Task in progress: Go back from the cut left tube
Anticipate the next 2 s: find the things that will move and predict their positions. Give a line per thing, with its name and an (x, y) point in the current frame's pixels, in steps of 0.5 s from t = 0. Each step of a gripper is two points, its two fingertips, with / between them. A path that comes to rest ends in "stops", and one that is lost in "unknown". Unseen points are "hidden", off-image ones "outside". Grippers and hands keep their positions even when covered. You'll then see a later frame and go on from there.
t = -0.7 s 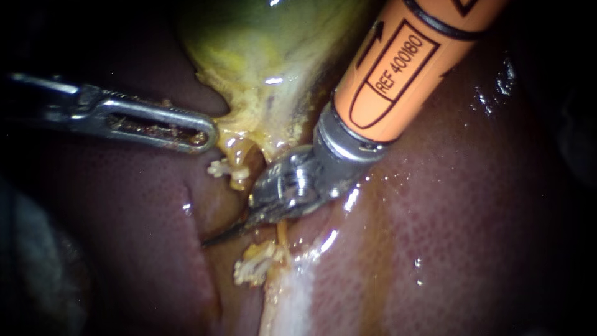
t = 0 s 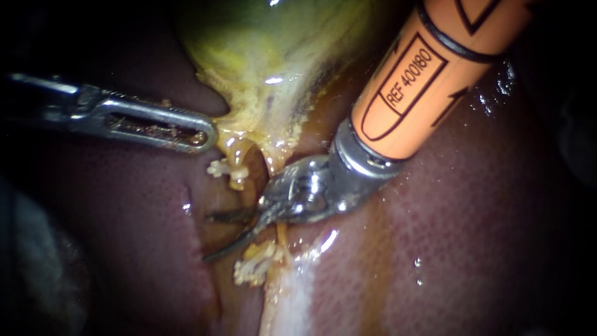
right gripper: (207, 217)/(203, 260) (258, 205)/(257, 253) (320, 188)/(321, 241) (385, 167)/(386, 225) (391, 163)/(390, 221)

